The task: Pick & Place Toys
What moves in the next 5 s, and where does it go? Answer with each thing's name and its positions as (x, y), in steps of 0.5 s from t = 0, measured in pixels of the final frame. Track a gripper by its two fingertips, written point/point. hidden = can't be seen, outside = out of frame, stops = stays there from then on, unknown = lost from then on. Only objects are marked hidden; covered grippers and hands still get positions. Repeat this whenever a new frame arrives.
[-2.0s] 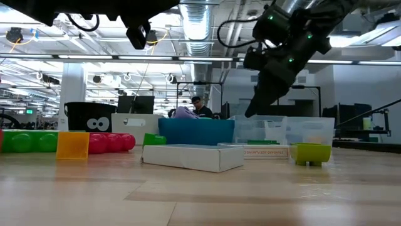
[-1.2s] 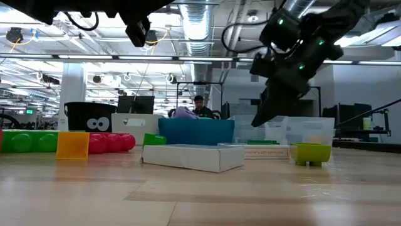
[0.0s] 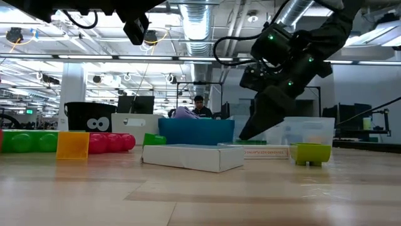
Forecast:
flat green toy brick: (251, 144) (252, 144) (252, 144) (255, 144) (261, 144) stops
robot's left gripper: outside outside outside (178, 0)/outside (183, 11)/(182, 3) (183, 10)/(182, 2) (183, 11)/(182, 3) (184, 6)/outside stops
robot's right gripper: (241, 139)/(239, 139) (235, 118)/(234, 121) (247, 127)/(244, 131) (272, 123)/(269, 129) (289, 62)/(289, 74) (299, 80)/(296, 92) (294, 90)/(292, 99) (282, 88)/(286, 98) stops

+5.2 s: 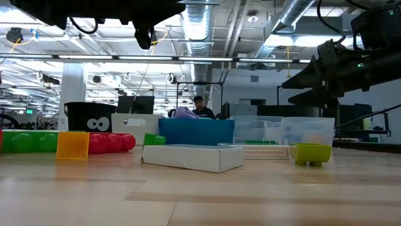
robot's left gripper: (184, 6)/outside (184, 3)/outside outside stops
robot's right gripper: (281, 86)/(287, 100) (279, 78)/(285, 93) (281, 105)/(286, 112) (283, 127)/(284, 131) (289, 139)/(280, 138) (280, 147)/(272, 143) (273, 150)/(266, 143) (271, 151)/(260, 145) (280, 154)/(265, 151) (270, 148)/(259, 146) (274, 154)/(263, 152)

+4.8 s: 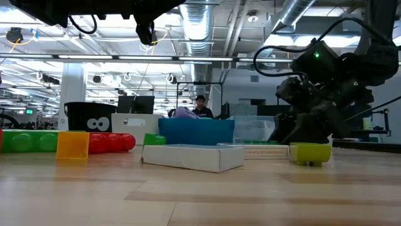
flat green toy brick: (260, 144) (258, 144) (257, 142) (266, 127) (279, 108) (289, 112) (293, 141) stops
robot's right gripper: (275, 155)/(263, 152) (269, 153)/(260, 152) (264, 150)/(261, 152) (256, 96)/(255, 101) (273, 89)/(277, 90) (289, 106)/(296, 106) (277, 109)/(294, 111) (301, 91)/(287, 101) (392, 39)/(330, 68) (365, 116)/(306, 110) (354, 174)/(289, 149)

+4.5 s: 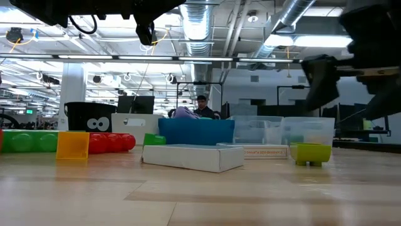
lime curved toy block: (310, 154) (315, 154) (319, 154) (324, 154) (316, 154) (305, 107) (296, 62) (302, 86) (305, 142) stops
robot's left gripper: outside outside outside outside outside (182, 4)/outside (182, 11)/(180, 2) (184, 11)/(183, 3) (188, 15)/(187, 7) (189, 21)/(189, 14) (190, 30)/(191, 25)
robot's right gripper: (365, 116)/(306, 110) (354, 174)/(289, 149) (346, 170)/(288, 151) (376, 173)/(314, 164) (334, 166)/(313, 163) (318, 124)/(305, 121) (297, 62)/(297, 63) (298, 82)/(305, 83) (298, 84)/(310, 88) (376, 60)/(365, 75) outside

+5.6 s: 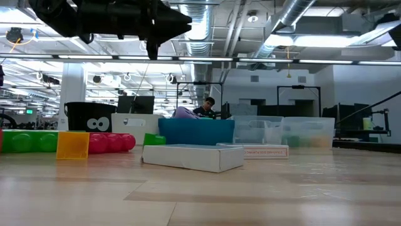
red toy block: hidden hidden hidden hidden hidden hidden (387, 119) (319, 70) (300, 69) hidden hidden
robot's left gripper: (191, 26)/(191, 20) (191, 18)/(190, 11) (191, 18)/(190, 12) (191, 18)/(190, 12) (191, 18)/(190, 12) (191, 18)/(190, 12) (191, 18)/(190, 12) (191, 23)/(190, 16) (190, 27)/(190, 20) (188, 17)/(187, 9) outside
robot's right gripper: outside outside outside outside outside outside outside (325, 62)/(329, 60) (310, 68)/(316, 65) (288, 86)/(296, 82) (300, 100)/(306, 93)

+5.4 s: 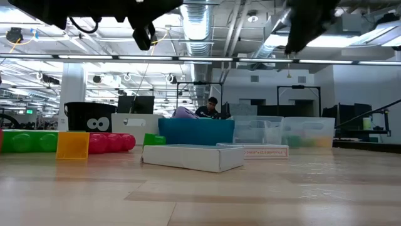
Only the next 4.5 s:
robot's left gripper: (181, 2)/outside outside (190, 10)/(190, 2) outside outside outside stops
robot's right gripper: (286, 55)/(293, 53) (309, 26)/(320, 38) outside outside outside outside outside outside outside outside

